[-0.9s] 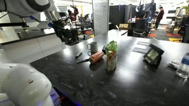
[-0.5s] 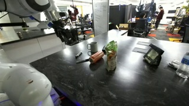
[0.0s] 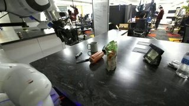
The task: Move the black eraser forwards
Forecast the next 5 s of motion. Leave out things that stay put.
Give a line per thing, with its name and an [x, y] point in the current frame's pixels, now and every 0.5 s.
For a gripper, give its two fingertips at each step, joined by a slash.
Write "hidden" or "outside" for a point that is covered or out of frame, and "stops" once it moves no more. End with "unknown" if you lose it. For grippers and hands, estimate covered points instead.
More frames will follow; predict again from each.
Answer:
gripper: [71, 42]/[64, 41] [75, 43]/[68, 42] [85, 42]/[76, 41] [88, 41]/[79, 41] [91, 41]/[82, 41] [99, 42]/[90, 42] [102, 43]/[94, 43] [104, 45]/[95, 44] [106, 47]/[98, 47] [107, 48]/[99, 48] [109, 49]/[101, 49]

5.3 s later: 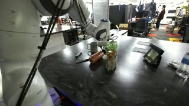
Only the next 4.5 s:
black eraser: [105, 51] [105, 50] [105, 47] [102, 44] [96, 42] [87, 43] [78, 48] [73, 53] [71, 57] [70, 58]
gripper: [109, 50]/[102, 49] [108, 50]/[103, 50] [107, 50]/[103, 50] [106, 45]/[101, 45] [100, 43]/[95, 43] [90, 43]/[86, 43] [80, 48]/[75, 48] [76, 53]/[71, 54] [73, 57]/[68, 58] [75, 57]/[67, 59]

